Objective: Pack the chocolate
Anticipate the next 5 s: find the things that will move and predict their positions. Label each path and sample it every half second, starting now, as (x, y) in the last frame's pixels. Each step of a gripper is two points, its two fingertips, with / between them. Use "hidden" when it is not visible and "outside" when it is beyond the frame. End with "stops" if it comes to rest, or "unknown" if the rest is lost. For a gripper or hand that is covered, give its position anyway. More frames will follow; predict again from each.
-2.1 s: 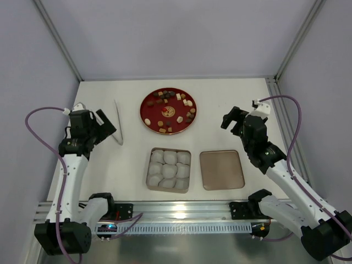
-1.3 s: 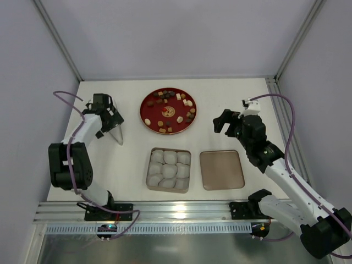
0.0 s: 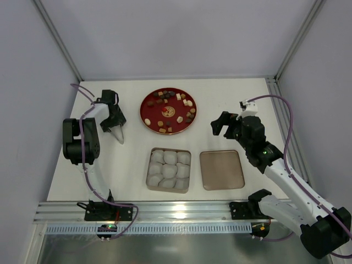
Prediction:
metal tongs: (112, 123) (114, 124) (114, 119) (114, 117) (115, 117) (119, 116) (136, 109) (161, 116) (168, 120) (171, 122) (171, 122)
left gripper: (106, 130)/(124, 123) (108, 130)/(122, 126) (108, 129)/(122, 124) (106, 129)/(122, 123) (105, 128)/(122, 123) (108, 125)/(125, 121) (124, 115)/(139, 113) (148, 118)/(161, 118) (157, 121)/(170, 122) (160, 122)/(173, 123) (161, 122)/(173, 123)

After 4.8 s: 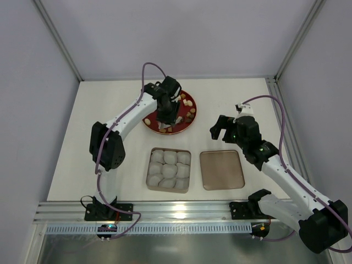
metal tongs: (171, 122) (171, 122) (173, 119) (165, 121) (156, 123) (141, 152) (142, 157) (143, 159) (143, 159) (143, 158) (152, 138)
white chocolate piece: (180, 119) (180, 119) (180, 117) (175, 115) (169, 115) (155, 143) (156, 149) (156, 153) (156, 154) (156, 159) (156, 159)
left gripper: (160, 122)/(173, 124) (162, 121)/(173, 123) (163, 119)/(173, 121) (153, 122)/(164, 124) (143, 127)/(154, 128) (129, 155)/(140, 157) (130, 160)/(141, 162) (131, 162)/(142, 164) (131, 162)/(143, 164) (130, 160)/(144, 163) (138, 141)/(152, 144)

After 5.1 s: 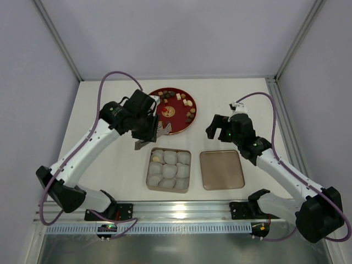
metal tongs: (153, 136) (152, 124) (152, 123) (153, 125) (153, 126) (154, 124) (153, 122) (151, 124) (152, 135) (154, 152) (155, 161)
round caramel chocolate: (160, 124) (160, 124) (160, 124) (160, 124) (160, 124) (160, 121) (160, 119) (160, 120) (165, 128) (168, 146) (169, 155)
left gripper: (139, 139)/(153, 141) (141, 125)/(155, 127) (140, 123)/(154, 125) (142, 124)/(156, 125) (144, 125)/(155, 127) (144, 123)/(155, 125) (144, 121)/(155, 123) (141, 124)/(152, 126) (140, 137)/(151, 139) (142, 153)/(153, 157) (144, 162)/(155, 166)

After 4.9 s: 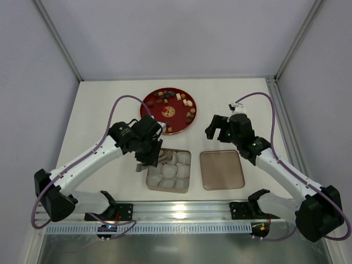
metal tongs: (155, 161) (157, 160) (158, 158) (161, 146) (160, 132) (160, 125) (160, 125) (161, 124) (161, 122) (161, 128) (166, 147)
dark chocolate piece: (168, 123) (168, 123) (168, 123) (168, 123) (168, 123) (168, 123) (168, 123) (168, 122) (168, 120) (172, 124) (180, 142)
left gripper: (144, 163)/(155, 166) (145, 161)/(157, 165) (144, 160)/(158, 163) (145, 150)/(160, 153) (147, 133)/(161, 136) (149, 124)/(163, 127) (151, 124)/(163, 126) (152, 123)/(163, 125) (152, 121)/(163, 123) (150, 129)/(162, 132) (154, 147)/(166, 151)

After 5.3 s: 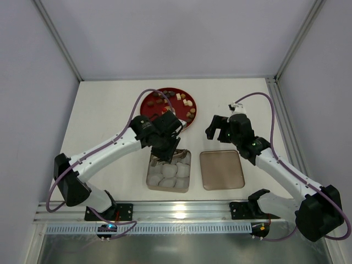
metal tongs: (169, 157) (171, 158) (172, 156) (171, 149) (163, 130) (161, 127) stops
left gripper: (157, 157)/(169, 162) (159, 159)/(171, 163) (158, 157)/(172, 162) (156, 148)/(172, 153) (149, 129)/(164, 133) (151, 124)/(164, 128) (151, 124)/(165, 128) (151, 124)/(165, 128) (151, 124)/(165, 129) (151, 125)/(164, 129) (152, 122)/(164, 126)

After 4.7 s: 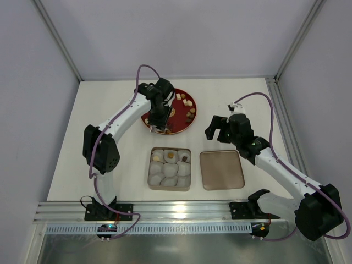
metal tongs: (161, 128) (162, 124) (163, 123) (162, 125) (162, 125) (162, 125) (162, 123) (158, 123) (151, 138) (145, 156) (141, 166)
square caramel chocolate: (169, 129) (170, 126) (171, 124) (171, 125) (170, 124) (170, 123) (169, 121) (166, 119) (161, 132) (158, 150) (155, 160)
left gripper: (151, 125)/(163, 129) (153, 120)/(165, 124) (153, 120)/(166, 124) (153, 122)/(166, 126) (153, 122)/(165, 126) (153, 122)/(165, 126) (153, 120)/(164, 124) (149, 122)/(160, 125) (141, 137)/(152, 141) (133, 157)/(145, 161) (129, 167)/(141, 170)

